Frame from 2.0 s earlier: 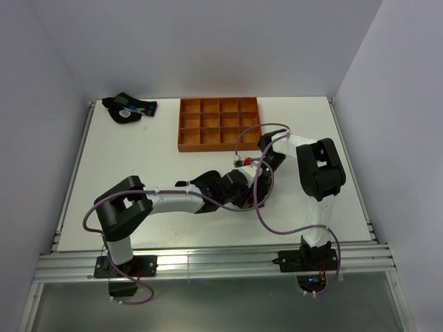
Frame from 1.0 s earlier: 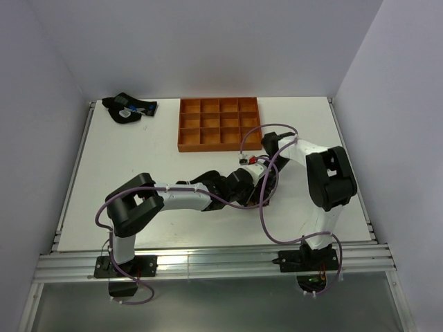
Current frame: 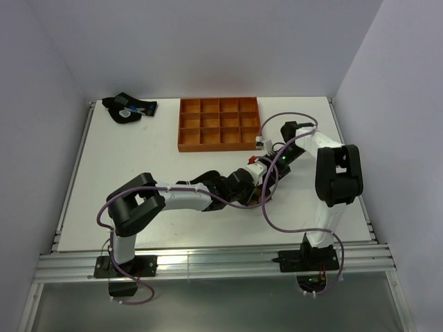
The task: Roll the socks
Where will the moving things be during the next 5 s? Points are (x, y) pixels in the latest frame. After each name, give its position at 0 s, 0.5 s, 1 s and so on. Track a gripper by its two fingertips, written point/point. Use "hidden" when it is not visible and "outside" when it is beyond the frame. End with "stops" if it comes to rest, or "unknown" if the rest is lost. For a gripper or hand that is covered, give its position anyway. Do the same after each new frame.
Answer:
robot's left gripper: (253, 195)/(253, 195) (254, 195)/(254, 195) (255, 194)/(255, 194) (255, 194)/(255, 194) (244, 190)/(254, 190) (242, 206)/(253, 199) (247, 207)/(257, 198) (248, 207)/(256, 196) (248, 208)/(256, 196) (247, 204)/(255, 192) (249, 201)/(256, 190)
robot's right gripper: (264, 190)/(272, 183) (262, 191)/(271, 187) (262, 197)/(269, 194) (266, 198)/(266, 198) (263, 200)/(263, 200) stops

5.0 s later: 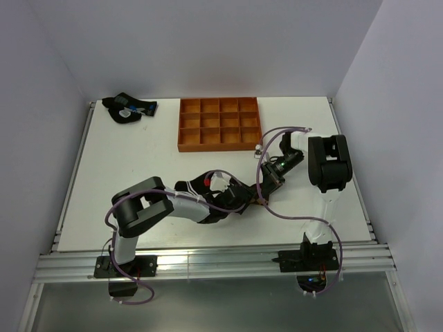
brown argyle sock: (257, 196) (257, 196) (255, 192) (250, 184) (241, 169) (220, 117) (203, 96) (193, 92) (191, 101) (190, 103) (189, 106)
robot's left gripper: (249, 200)/(256, 190) (252, 196)/(254, 193) (249, 192)/(252, 189) (245, 187)/(248, 184) (237, 170)/(241, 168) (214, 108)/(218, 106) (198, 96)/(201, 94) (190, 93)/(193, 91) (188, 104)/(191, 101) (186, 106)/(188, 103) (184, 110)/(187, 107)
robot's right gripper: (262, 197)/(262, 197) (262, 198)/(262, 198) (262, 196)/(265, 194) (269, 181)/(276, 177) (278, 174)/(286, 170) (283, 171)/(291, 166) (288, 167)/(296, 162) (290, 168)/(298, 163) (291, 171)/(298, 165) (291, 175)/(298, 170) (292, 176)/(298, 171)

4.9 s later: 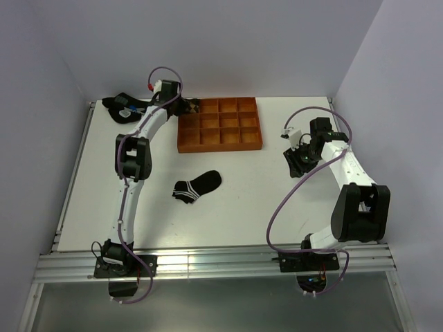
brown argyle sock: (189, 106) (188, 107) (185, 109) (183, 111) (183, 111) (182, 111) (181, 112) stops
robot's left gripper: (185, 110)/(187, 106) (183, 112)/(186, 109) (179, 115)/(183, 112) (177, 116)/(181, 114) (177, 116)/(181, 113) (177, 116)/(183, 111) (175, 118)/(183, 112) stops
robot's right gripper: (291, 176)/(298, 171) (293, 180)/(299, 175) (294, 183)/(300, 178) stops

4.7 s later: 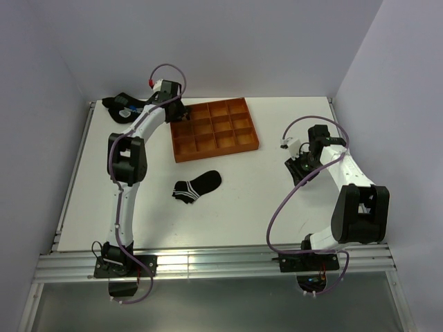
robot's left gripper: (173, 118)/(182, 113) (172, 119)/(181, 114) (174, 118)/(178, 116) (174, 120)/(178, 118) (173, 117)/(182, 112) (169, 106)/(178, 101) (151, 130)/(160, 123) (129, 138)/(138, 131) (133, 144)/(142, 137) (131, 146)/(141, 140) (133, 148)/(143, 141)
robot's right gripper: (296, 186)/(302, 181) (296, 186)/(302, 181) (296, 186)/(302, 181) (296, 186)/(302, 181) (296, 186)/(302, 181) (295, 185)/(300, 180) (254, 177)/(259, 170) (203, 184)/(207, 177) (181, 198)/(185, 189) (181, 202)/(185, 193) (184, 206)/(189, 196)

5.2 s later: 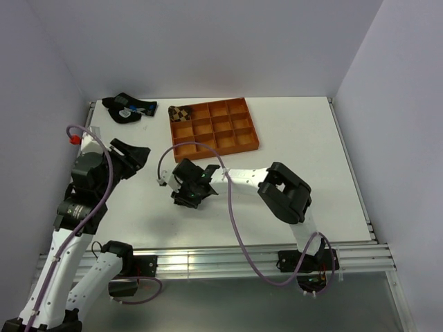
black sock with white stripes: (197, 190) (211, 198) (221, 205) (221, 205) (221, 205) (221, 205) (221, 205) (222, 205) (222, 205) (225, 203) (229, 201)
robot's left gripper: (139, 155)/(148, 149) (159, 174)/(164, 169) (177, 179)/(182, 176) (164, 170)/(169, 166) (149, 159)/(155, 154) (150, 162)/(156, 156) (151, 162)/(157, 156) (152, 162)/(158, 156) (155, 159)/(160, 155) (180, 169)/(182, 168) (208, 197)/(214, 198)
robot's right gripper: (189, 206)/(190, 200) (218, 215)/(219, 212) (225, 218)/(226, 213) (225, 217)/(226, 208) (204, 216)/(207, 207) (208, 224)/(210, 215) (212, 228)/(215, 219) (211, 227)/(213, 218) (213, 222)/(213, 220) (221, 216)/(221, 215) (226, 213)/(226, 213)

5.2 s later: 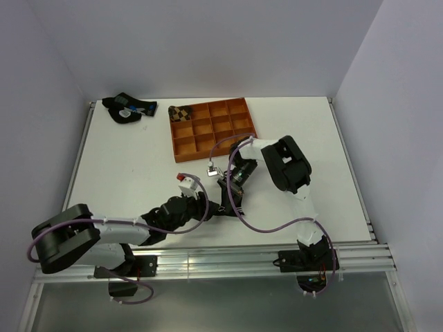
robot's left gripper: (212, 202)/(219, 204) (218, 203)/(225, 207) (222, 207)/(228, 211) (223, 207)/(228, 210) (224, 210)/(228, 213) (227, 210)/(229, 211) (232, 211)/(232, 211) (234, 206)/(234, 206) (232, 207)/(232, 207) (229, 211)/(229, 211) (232, 216)/(232, 216)
robot's right gripper: (226, 213)/(227, 213) (227, 212)/(227, 212) (227, 212)/(227, 212) (229, 212)/(230, 212) (230, 213)/(231, 213) (231, 214)/(231, 214) (233, 215)/(234, 215) (234, 208)/(239, 206) (244, 196)/(249, 191) (253, 202)/(256, 190) (244, 223)/(244, 208)

